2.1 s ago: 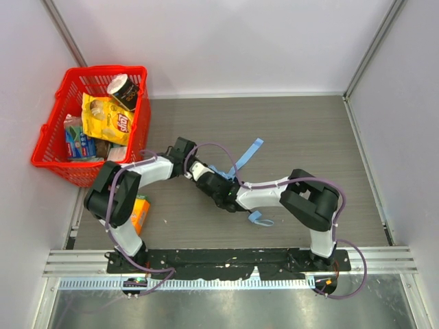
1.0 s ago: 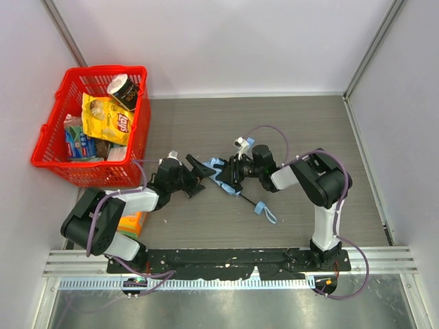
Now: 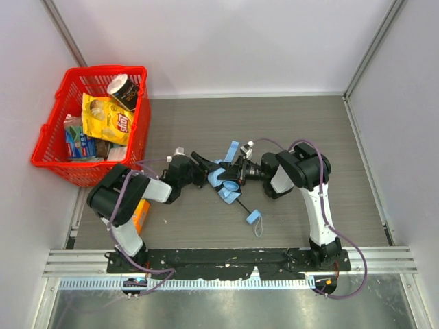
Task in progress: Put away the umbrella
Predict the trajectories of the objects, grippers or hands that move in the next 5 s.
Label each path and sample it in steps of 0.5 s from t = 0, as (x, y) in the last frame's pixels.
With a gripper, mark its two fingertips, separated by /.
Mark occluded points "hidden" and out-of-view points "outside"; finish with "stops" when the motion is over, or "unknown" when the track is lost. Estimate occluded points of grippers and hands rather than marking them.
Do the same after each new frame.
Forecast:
light blue folding umbrella: (229, 186) (228, 188) (230, 192) (230, 194) (230, 195) (230, 195) (228, 194) (226, 192) (227, 189) (227, 185) (229, 184)
robot's left gripper: (214, 175)/(220, 166) (217, 173)/(220, 167) (215, 176)/(218, 170) (215, 179)/(218, 173) (215, 180)/(217, 174) (212, 181)/(216, 174) (209, 181)/(213, 173) (207, 181)/(211, 173) (204, 178)/(213, 165) (196, 184)/(208, 170) (206, 178)/(213, 163)
robot's right gripper: (217, 180)/(218, 182) (218, 180)/(219, 182) (218, 183)/(224, 183) (225, 178)/(234, 175) (218, 182)/(229, 174) (213, 192)/(224, 180) (212, 190)/(222, 179) (211, 188)/(218, 180) (208, 187)/(214, 180) (210, 186)/(214, 181) (212, 184)/(215, 182)

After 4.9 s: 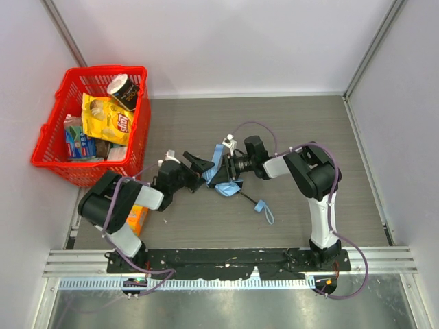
light blue folding umbrella: (229, 184) (230, 184) (230, 184) (230, 185) (230, 189) (230, 190) (228, 188) (228, 187) (232, 188) (240, 187) (242, 188)
robot's left gripper: (205, 178)/(213, 163) (205, 179)/(215, 164) (205, 180)/(215, 166) (210, 174)/(214, 169) (211, 176)/(214, 172) (210, 177)/(214, 173) (211, 178)/(214, 173) (211, 178)/(214, 173) (204, 182)/(215, 170) (208, 177)/(217, 170) (211, 173)/(220, 165)
robot's right gripper: (212, 184)/(215, 182) (212, 183)/(214, 183) (211, 183)/(213, 184) (212, 183)/(215, 182) (213, 184)/(222, 180) (209, 187)/(221, 172) (212, 188)/(222, 175) (216, 182)/(220, 177) (217, 182)/(222, 177) (227, 182)/(232, 178) (231, 185)/(236, 182)

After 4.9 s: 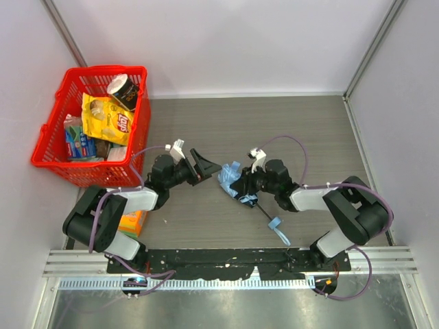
light blue folding umbrella: (243, 188) (239, 185) (237, 184) (236, 181) (238, 175) (240, 151) (227, 110) (219, 76) (213, 66) (211, 65) (206, 60)
robot's left gripper: (211, 174)/(220, 166) (216, 167)/(223, 160) (229, 164)/(233, 160) (232, 164)/(233, 161) (231, 157)/(231, 156) (233, 130)/(233, 131) (213, 88)/(213, 89) (198, 58)/(197, 58) (188, 46)/(186, 47) (186, 46)/(184, 47) (182, 46)/(180, 47)
robot's right gripper: (231, 185)/(236, 182) (230, 178)/(234, 175) (228, 176)/(231, 173) (228, 175)/(231, 172) (228, 169)/(233, 166) (231, 143)/(245, 140) (267, 119)/(287, 124) (281, 118)/(294, 132) (219, 118)/(216, 136) (209, 104)/(202, 121) (203, 104)/(196, 120)

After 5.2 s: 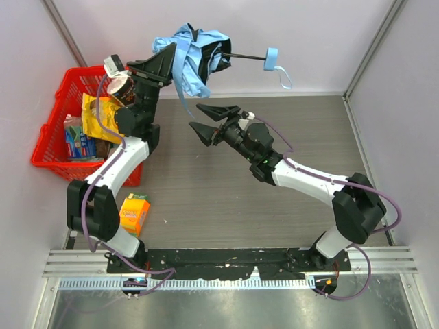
light blue folding umbrella: (204, 58) (199, 59) (199, 61) (196, 62) (195, 63) (195, 64) (204, 83) (214, 120) (219, 150) (218, 165) (213, 177)
robot's left gripper: (176, 43)/(173, 43) (172, 46)/(168, 45) (174, 48)/(169, 47) (168, 47)/(162, 47) (168, 49)/(162, 49) (169, 51)/(163, 50) (175, 65)/(169, 64) (191, 101)/(185, 98) (197, 132)/(194, 130) (198, 148)/(199, 146) (195, 156)/(198, 153)
robot's right gripper: (197, 106)/(190, 122) (192, 102)/(181, 118) (193, 119)/(184, 135) (184, 113)/(174, 125) (184, 111)/(176, 119) (181, 113)/(179, 115) (208, 99)/(208, 99) (222, 96)/(222, 96) (224, 114)/(224, 114) (222, 127)/(222, 127) (198, 150)/(198, 150)

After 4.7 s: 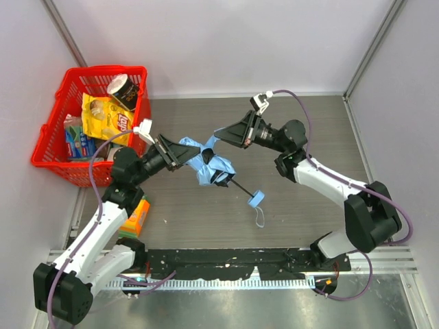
light blue folding umbrella: (217, 169) (211, 182) (208, 189) (206, 195) (207, 193) (209, 188) (210, 183) (211, 178) (208, 174) (198, 149) (210, 183)
robot's left gripper: (198, 151)/(200, 149) (194, 161)/(197, 158) (195, 173)/(199, 170) (193, 176)/(197, 172) (191, 176)/(194, 172) (194, 171)/(196, 166) (193, 170)/(196, 165) (196, 163)/(198, 159) (194, 162)/(197, 158) (193, 140)/(198, 142) (212, 156)/(218, 162)
robot's right gripper: (216, 133)/(216, 133) (194, 161)/(194, 161) (199, 179)/(199, 179) (194, 184)/(194, 184) (190, 184)/(190, 184) (188, 182)/(190, 180) (186, 181)/(190, 178) (181, 190)/(185, 187) (197, 202)/(201, 196) (239, 175)/(252, 170) (251, 172)/(265, 169)

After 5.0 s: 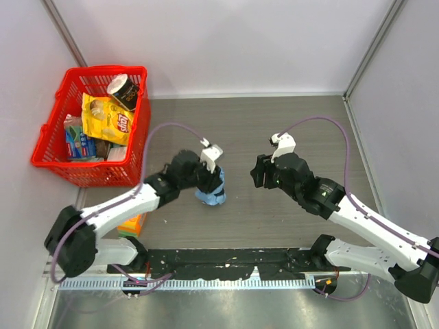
light blue folding umbrella: (212, 187) (225, 186) (233, 186) (234, 186) (231, 189) (230, 194) (240, 162) (245, 132) (247, 123) stops
robot's left gripper: (217, 176)/(223, 181) (231, 174)/(236, 178) (236, 172)/(238, 171) (238, 173)/(238, 173) (235, 171)/(235, 172) (207, 145)/(212, 147) (196, 147)/(204, 147) (197, 164)/(201, 163) (197, 166)/(200, 166) (197, 166)/(200, 166) (192, 161)/(196, 164)
robot's right gripper: (252, 172)/(267, 169) (250, 181)/(264, 178) (231, 191)/(243, 184) (232, 189)/(241, 183) (227, 189)/(228, 187) (229, 199)/(231, 198) (239, 170)/(243, 172) (244, 125)/(247, 128) (245, 117)/(253, 123) (271, 120)/(287, 124) (275, 155)/(296, 156)

